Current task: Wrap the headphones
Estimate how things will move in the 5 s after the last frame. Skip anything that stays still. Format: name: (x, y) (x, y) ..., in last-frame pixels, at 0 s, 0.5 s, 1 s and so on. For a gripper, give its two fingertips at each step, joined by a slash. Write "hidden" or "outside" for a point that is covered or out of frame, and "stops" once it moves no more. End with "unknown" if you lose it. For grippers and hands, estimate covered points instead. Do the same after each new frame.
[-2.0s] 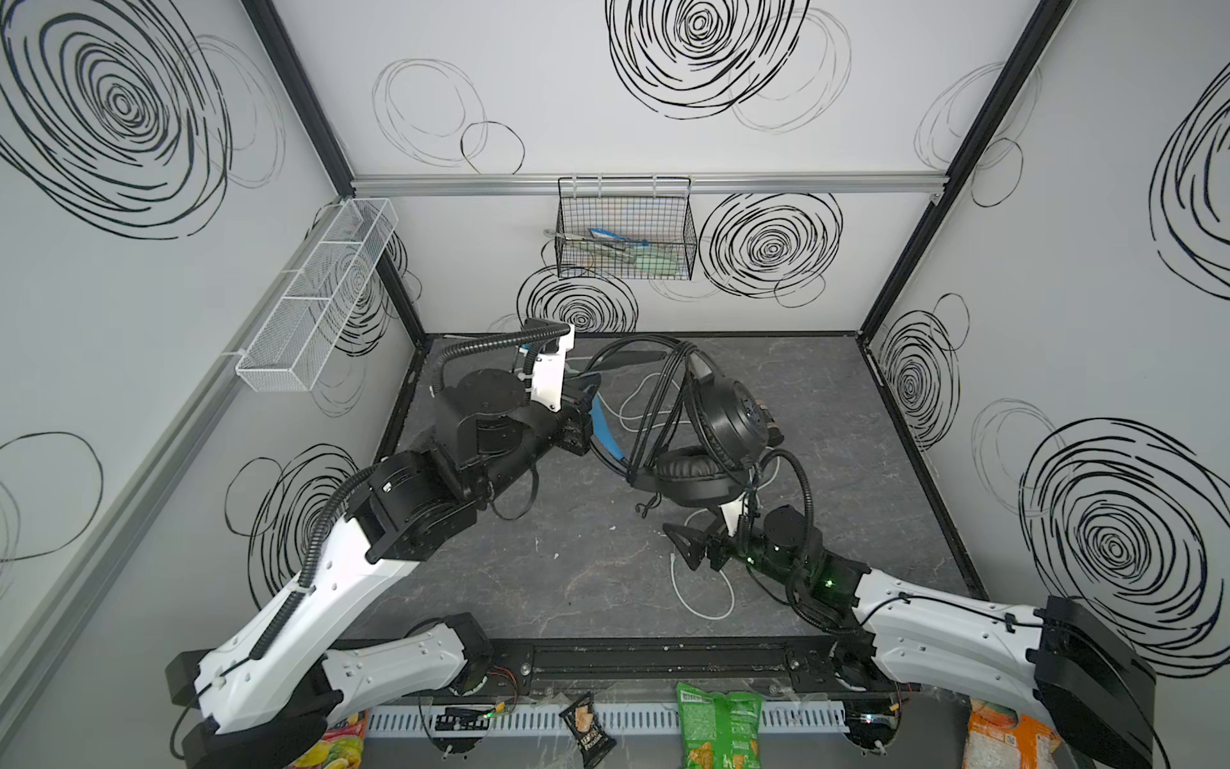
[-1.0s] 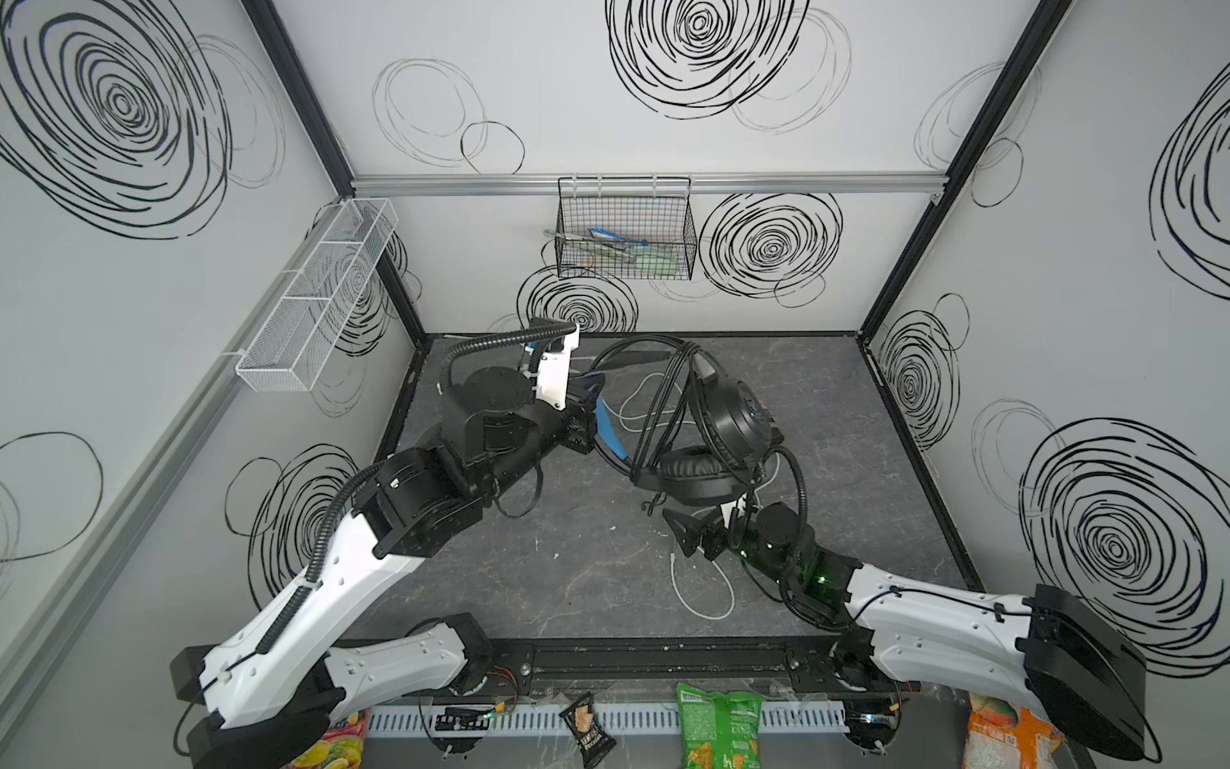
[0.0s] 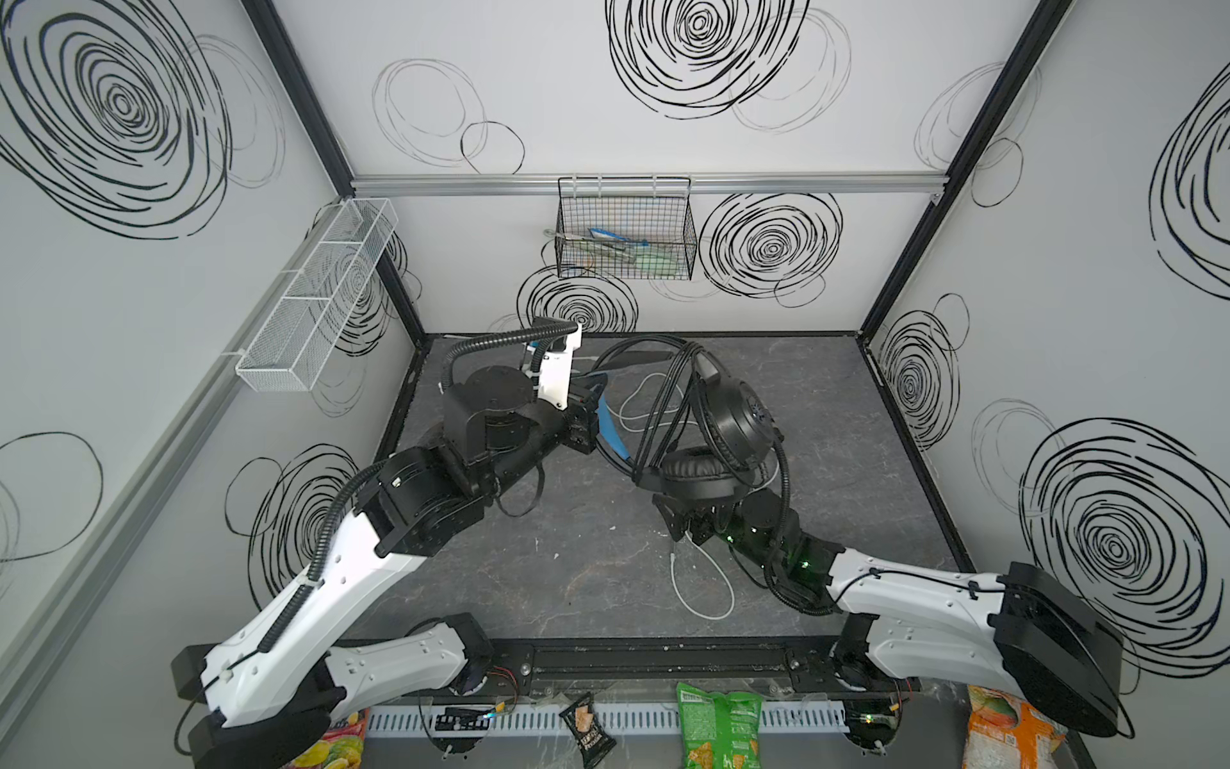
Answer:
black and blue headphones: (682, 419) (683, 419) (683, 415) (674, 394) (657, 395) (653, 415) (651, 446) (643, 466) stops
robot's left gripper: (603, 379)/(606, 380) (604, 379)/(606, 380) (601, 374)/(603, 375) (596, 371)/(598, 371) (578, 376)/(580, 376) (572, 388)/(575, 388) (589, 417)/(591, 417) (590, 441)/(592, 442) (588, 461)/(591, 462) (598, 457)/(600, 457) (605, 460)/(608, 460)
robot's right gripper: (656, 495)/(692, 471) (653, 489)/(678, 473) (664, 484)/(665, 483) (635, 524)/(636, 523) (603, 541)/(605, 540) (646, 504)/(647, 503) (651, 459)/(652, 458) (665, 458)/(667, 457) (645, 468)/(660, 458) (646, 466)/(673, 451) (654, 477)/(686, 458)

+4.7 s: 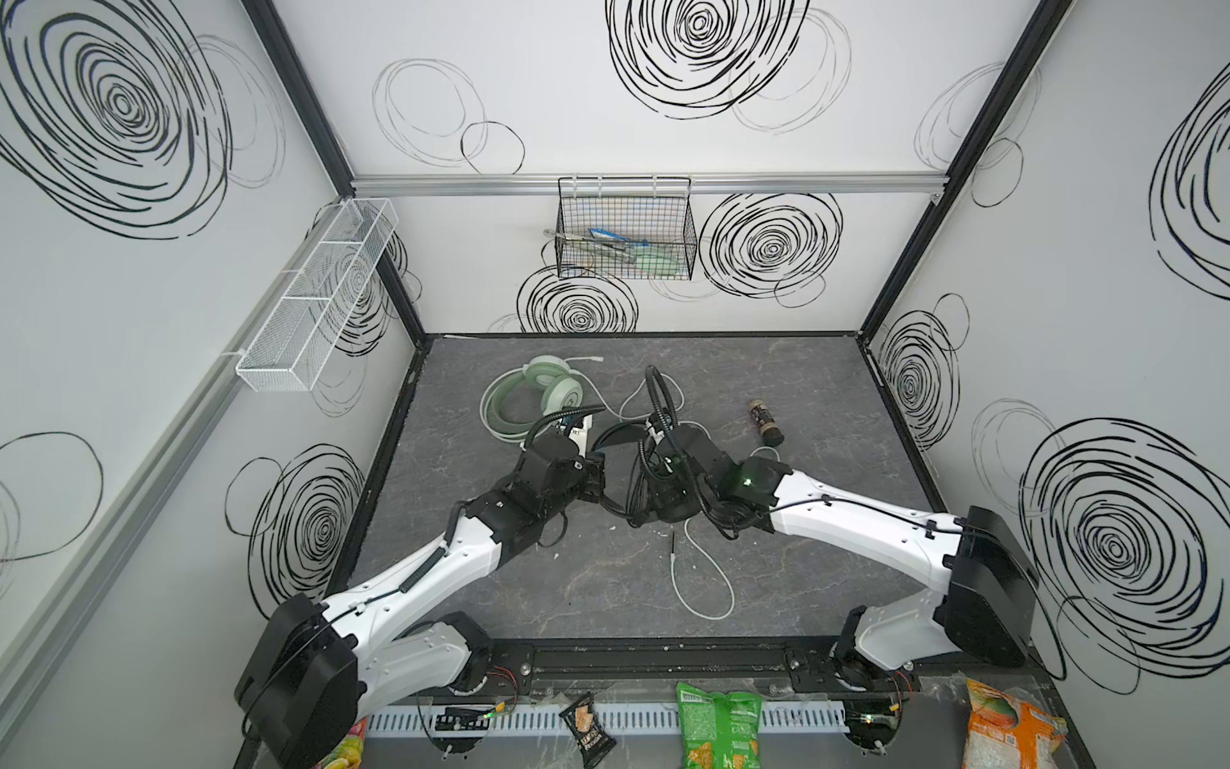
black and blue headphones: (642, 473) (639, 476) (637, 480) (637, 469) (674, 428) (712, 390) (729, 379) (728, 377) (723, 377) (716, 378) (713, 379)
robot's left gripper: (600, 458)/(602, 458) (605, 460)/(607, 460) (596, 459)/(598, 460) (584, 463)/(586, 463) (624, 411)/(626, 411) (678, 376)/(680, 375) (691, 373)/(693, 373) (681, 378)/(683, 377) (676, 378)/(689, 374) (672, 372)/(696, 367) (638, 367)/(673, 369)
robot's right gripper: (650, 471)/(680, 454) (653, 478)/(687, 458) (661, 484)/(698, 461) (688, 461)/(737, 439) (729, 446)/(780, 432) (751, 438)/(802, 430) (758, 436)/(809, 429) stops

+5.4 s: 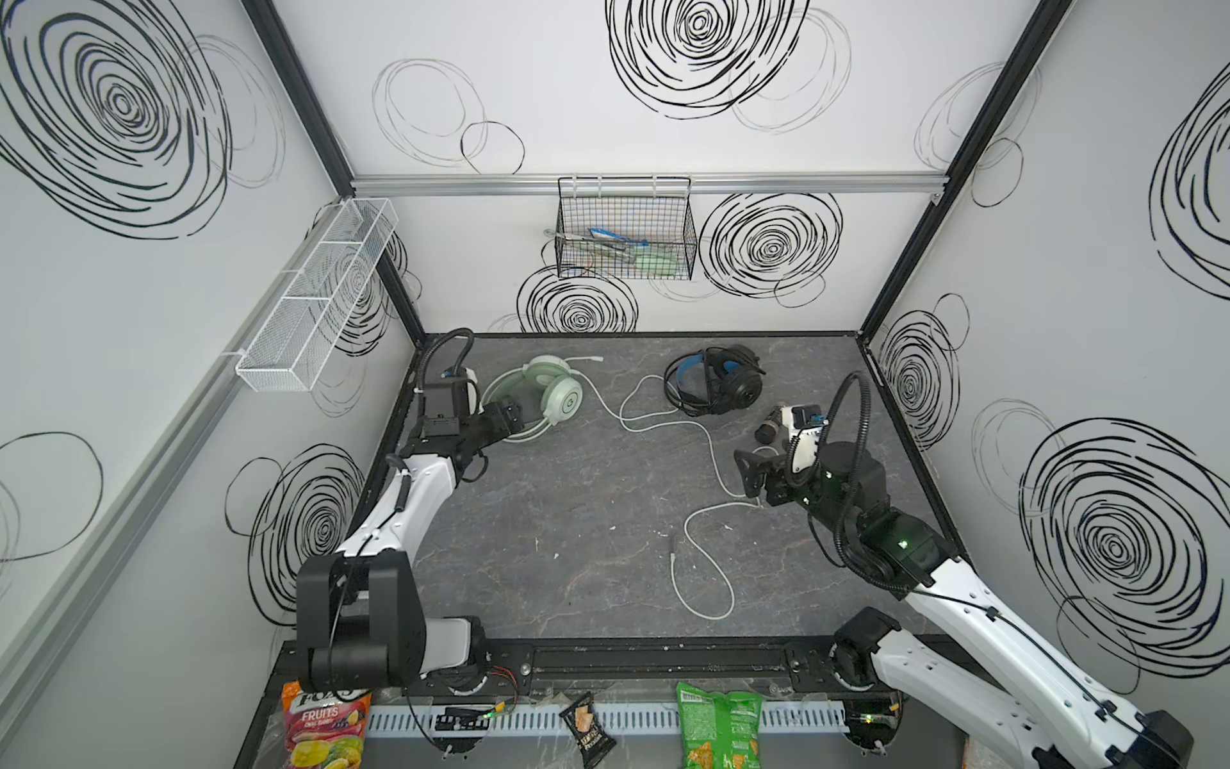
mint green headphones: (532, 398) (532, 398) (532, 398) (536, 401) (523, 387) (538, 378) (580, 395) (608, 403) (617, 397) (613, 390) (583, 386)
robot's left gripper: (489, 427)/(524, 411) (473, 425)/(508, 404) (478, 432)/(511, 416) (490, 425)/(499, 422) (466, 404)/(468, 403) (461, 369)/(463, 368) (509, 368)/(511, 368) (540, 362)/(541, 362) (550, 358)/(551, 358) (546, 349)/(548, 349) (509, 352)/(510, 352)
robot's right gripper: (736, 453)/(781, 441) (716, 460)/(759, 445) (669, 469)/(707, 449) (684, 453)/(725, 434) (702, 452)/(745, 433) (697, 468)/(734, 437) (682, 514)/(703, 464) (665, 535)/(680, 480) (653, 536)/(664, 489) (664, 510)/(666, 506) (699, 476)/(700, 475)

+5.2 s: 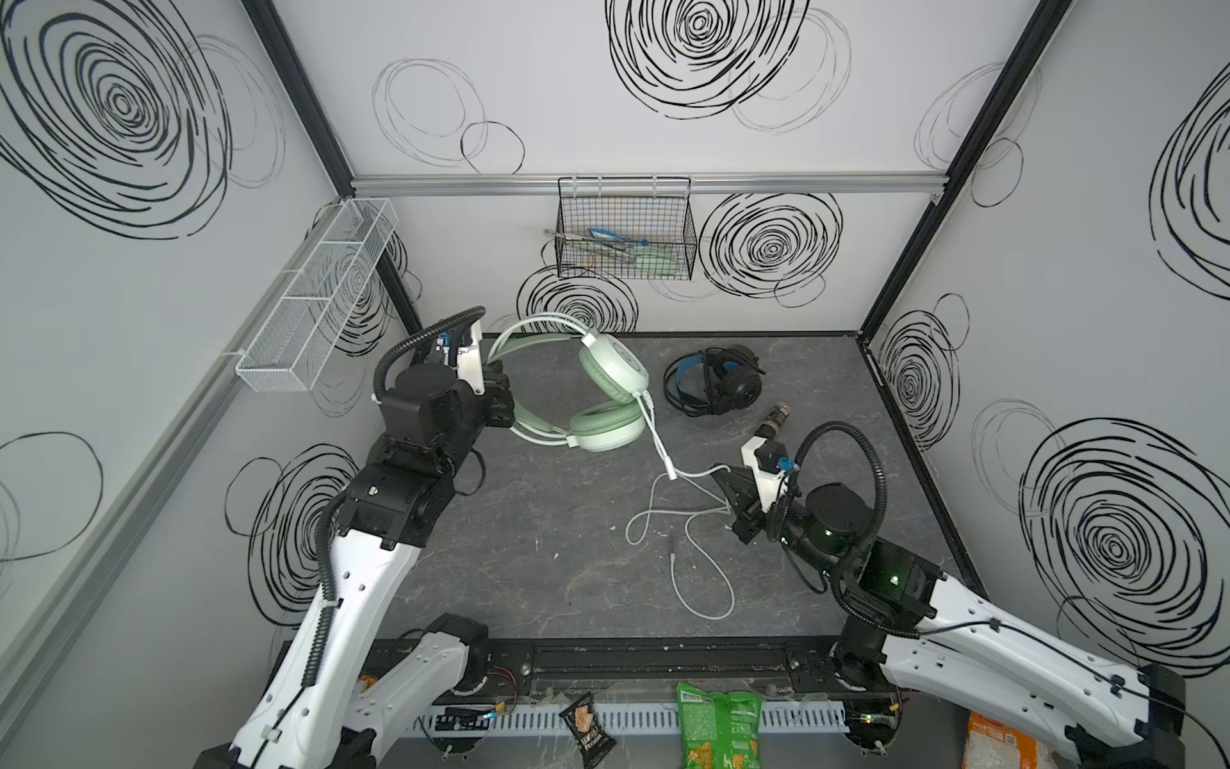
mint green headphones: (573, 384) (571, 373) (595, 390) (593, 390) (590, 386) (576, 388) (582, 427) (608, 493) (631, 540) stops
robot's left gripper: (497, 366)/(500, 366) (490, 351)/(492, 351) (516, 351)/(518, 351) (509, 342)/(511, 342) (510, 335)/(512, 336) (489, 358)/(492, 358) (502, 400)/(504, 400) (564, 436)/(565, 437) (597, 477)/(598, 478) (584, 465)/(586, 466) (598, 477)/(599, 478)
robot's right gripper: (712, 468)/(713, 468) (705, 479)/(707, 477) (671, 501)/(677, 491) (655, 504)/(666, 488) (658, 504)/(660, 501) (710, 470)/(711, 470) (713, 431)/(714, 430) (673, 400)/(674, 399) (682, 395)/(683, 394) (709, 396)/(710, 395) (733, 379)/(734, 378)

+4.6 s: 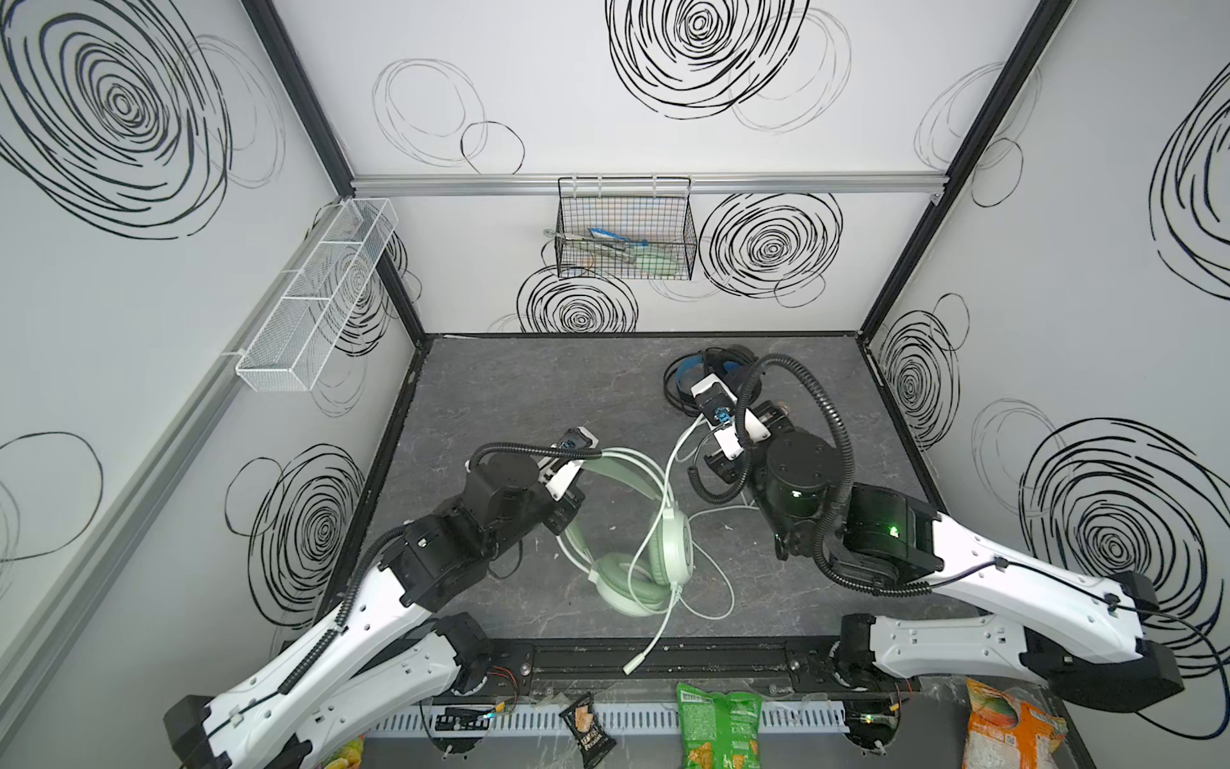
mint green headphones: (628, 534) (637, 542) (646, 550) (653, 522) (661, 495) (669, 467) (672, 456) (662, 432) (646, 399) (627, 363) (612, 355)
robot's left gripper: (583, 466)/(585, 468) (601, 479)/(602, 481) (593, 463)/(595, 465) (590, 458)/(592, 460) (596, 435)/(598, 436) (597, 399)/(599, 400) (603, 388)/(605, 388) (587, 372)/(589, 372) (570, 356)/(571, 356) (528, 333)/(530, 333) (522, 331)/(525, 331)
robot's right gripper: (719, 391)/(720, 391) (729, 382)/(730, 381) (745, 390)/(747, 389) (738, 404)/(739, 404) (684, 431)/(694, 422) (652, 436)/(664, 423) (634, 447)/(645, 434) (633, 463)/(639, 455) (624, 477)/(625, 475) (610, 527)/(611, 526) (584, 550)/(585, 548)

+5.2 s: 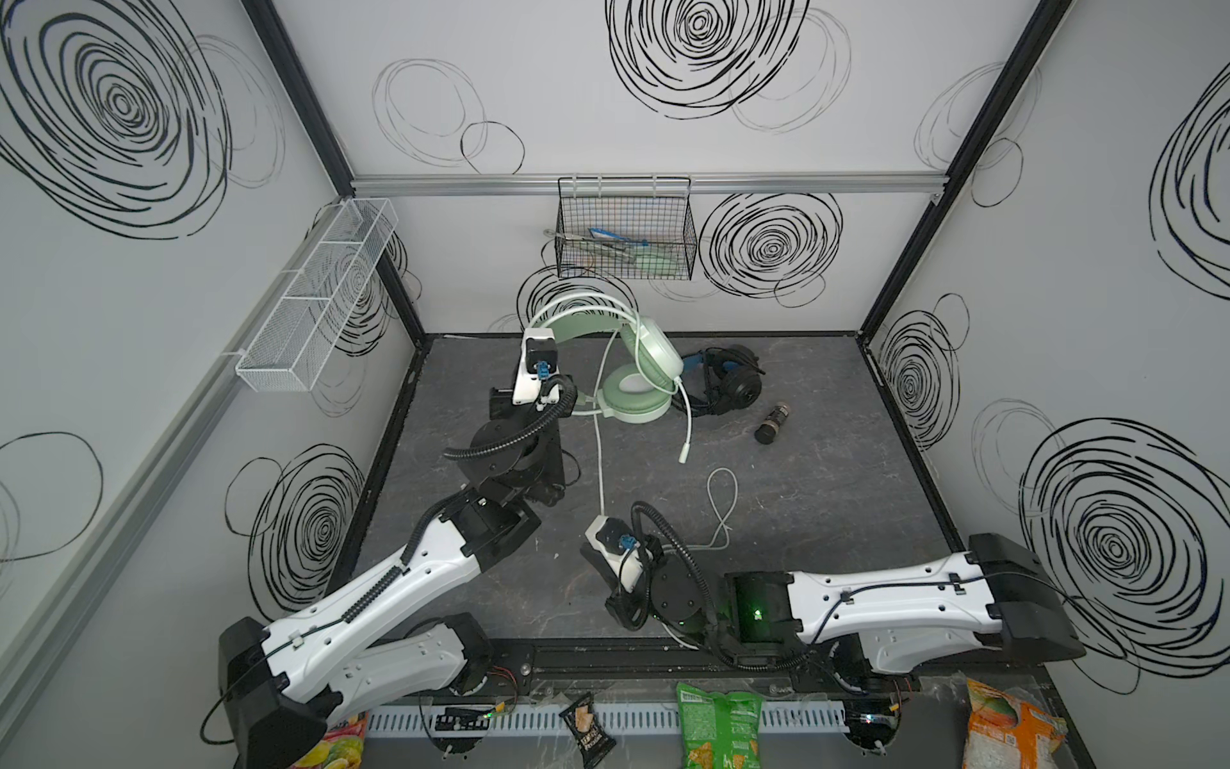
mint green headphones: (607, 360) (603, 388) (620, 430) (631, 472) (632, 513) (634, 553) (620, 552) (632, 570) (642, 543) (652, 460) (648, 365)
robot's left gripper: (527, 340)/(529, 340) (528, 361)/(530, 361) (572, 388)/(573, 389) (596, 411)/(597, 412) (594, 435)/(596, 436) (592, 472)/(593, 474) (553, 454)/(555, 455) (577, 461)/(578, 463) (570, 422)/(572, 424) (561, 355)/(563, 356) (543, 323)/(545, 323)
robot's right gripper: (583, 550)/(584, 548) (635, 510)/(636, 508) (656, 477)/(657, 476) (676, 460)/(677, 459) (719, 452)/(725, 447) (738, 431)/(745, 427) (754, 414)/(756, 414) (733, 413)/(739, 410) (680, 424)/(685, 420) (646, 437)/(648, 434) (619, 470)/(620, 469)

